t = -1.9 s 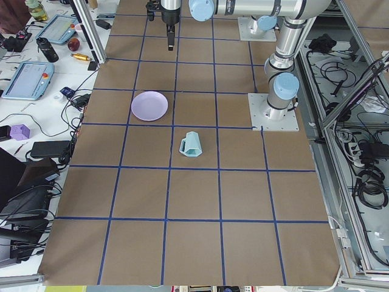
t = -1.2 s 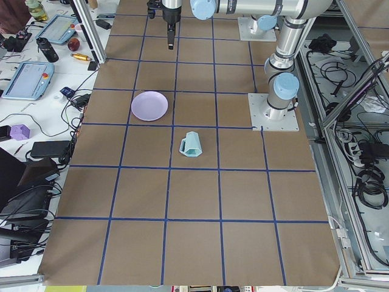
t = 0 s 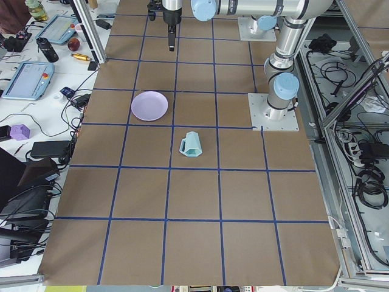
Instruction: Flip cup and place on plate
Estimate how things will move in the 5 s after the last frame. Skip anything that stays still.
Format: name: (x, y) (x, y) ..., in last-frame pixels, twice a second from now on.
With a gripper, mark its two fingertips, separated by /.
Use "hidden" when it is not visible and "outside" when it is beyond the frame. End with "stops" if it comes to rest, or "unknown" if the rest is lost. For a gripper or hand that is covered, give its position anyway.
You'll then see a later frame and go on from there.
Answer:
mint green faceted cup: (191, 144) (191, 144) (191, 144) (191, 144) (191, 144) hidden (191, 144) (191, 144) (191, 141) (190, 137) (186, 129)
robot's left gripper: (172, 51)/(172, 38) (172, 63)/(173, 49) (177, 89)/(177, 73) (186, 119)/(184, 100) (190, 144)/(188, 124) (193, 153)/(190, 135) (198, 153)/(195, 135) (197, 152)/(194, 136) (195, 148)/(193, 134) (194, 136)/(194, 133) (188, 124)/(188, 122)

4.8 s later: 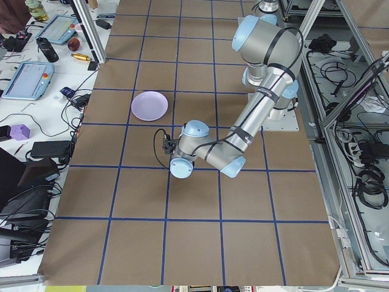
mint green faceted cup: (189, 134) (180, 119) (171, 104) (161, 89) (154, 92) (148, 95) (147, 97) (148, 99) stops
robot's left gripper: (191, 129)/(191, 128) (183, 110)/(183, 108) (179, 93)/(179, 92) (168, 81)/(168, 80) (158, 83)/(158, 82) (154, 90)/(154, 89) (156, 92)/(156, 92) (156, 94)/(157, 93) (156, 96)/(156, 96) (153, 97)/(158, 92) (151, 82)/(159, 72)

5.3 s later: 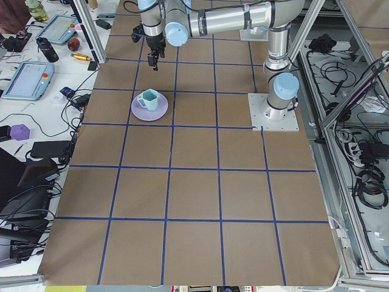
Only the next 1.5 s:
robot's left gripper: (156, 70)/(162, 59) (170, 50)/(173, 37) (181, 47)/(183, 35) (185, 49)/(186, 37)

